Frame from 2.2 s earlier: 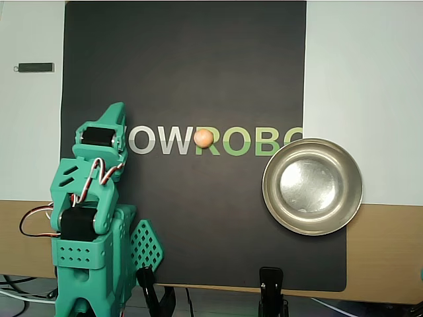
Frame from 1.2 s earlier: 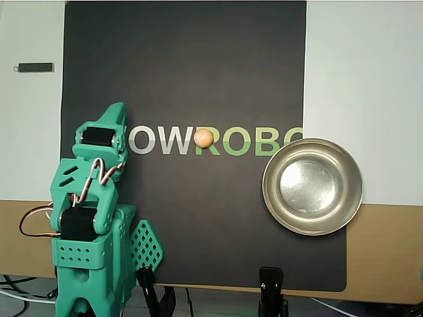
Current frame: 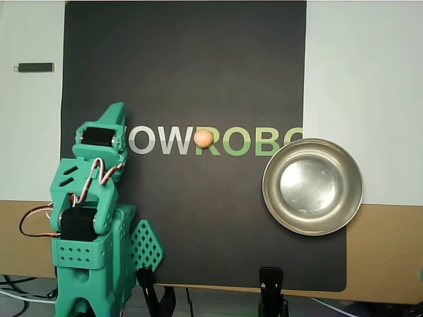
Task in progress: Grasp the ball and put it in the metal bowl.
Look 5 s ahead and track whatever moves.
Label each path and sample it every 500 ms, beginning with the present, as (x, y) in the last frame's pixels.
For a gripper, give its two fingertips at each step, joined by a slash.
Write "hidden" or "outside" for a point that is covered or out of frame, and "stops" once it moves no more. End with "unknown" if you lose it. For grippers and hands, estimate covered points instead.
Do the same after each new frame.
teal robot gripper: (120, 104)/(122, 108) (120, 109)/(122, 113) (121, 114)/(122, 119) (120, 114)/(120, 118) (118, 113)/(118, 117) (123, 114)/(122, 118) (126, 117)/(126, 122) (127, 118)/(126, 122) (130, 110)/(129, 114) (136, 108)/(135, 113) (152, 112)/(150, 117)

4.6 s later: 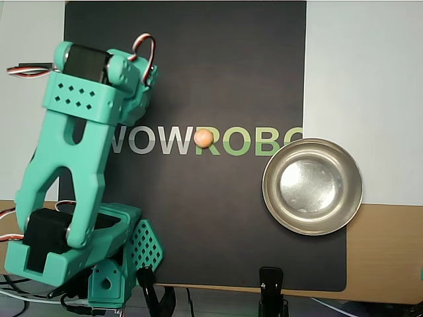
teal robot gripper: (137, 108)/(136, 113) (156, 113)/(154, 118) (175, 123)/(173, 127) (188, 130)/(185, 134) (189, 134)/(186, 138) (189, 136)/(186, 140) (192, 136)/(189, 140) (192, 137)/(190, 141) (197, 135)/(192, 142) (202, 133)/(195, 144) (209, 127)/(196, 144)

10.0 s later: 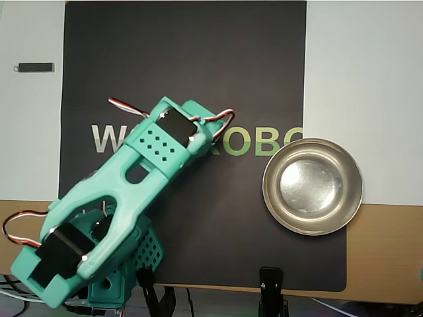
teal robot gripper: (211, 129)/(196, 146) (211, 129)/(196, 146) (211, 129)/(197, 146) (210, 131)/(197, 146) (210, 131)/(197, 146) (210, 131)/(197, 145) (208, 129)/(195, 143) (203, 124)/(190, 138) (206, 123)/(193, 137) (220, 129)/(206, 142) (247, 140)/(231, 151)

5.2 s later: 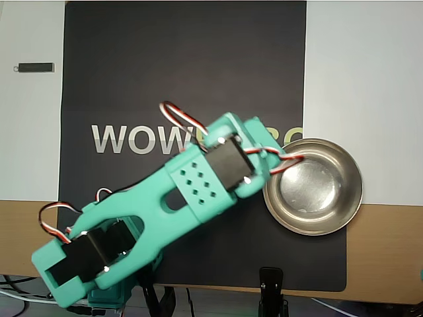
teal robot gripper: (265, 147)/(249, 157) (296, 168)/(277, 176) (317, 181)/(298, 187) (320, 178)/(301, 184) (322, 177)/(303, 182) (321, 178)/(301, 183) (319, 178)/(300, 184) (320, 178)/(300, 184) (322, 177)/(300, 184) (327, 176)/(300, 184) (322, 172)/(296, 181)

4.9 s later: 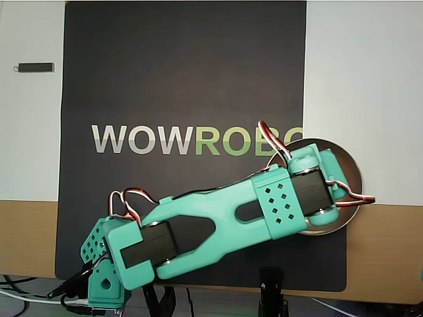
teal robot gripper: (327, 176)/(300, 184) (304, 157)/(280, 169) (266, 122)/(245, 138) (205, 97)/(189, 119) (153, 85)/(144, 110) (122, 82)/(118, 108) (118, 88)/(114, 114) (115, 99)/(112, 124) (118, 124)/(116, 143) (115, 124)/(117, 135) (120, 115)/(122, 124)

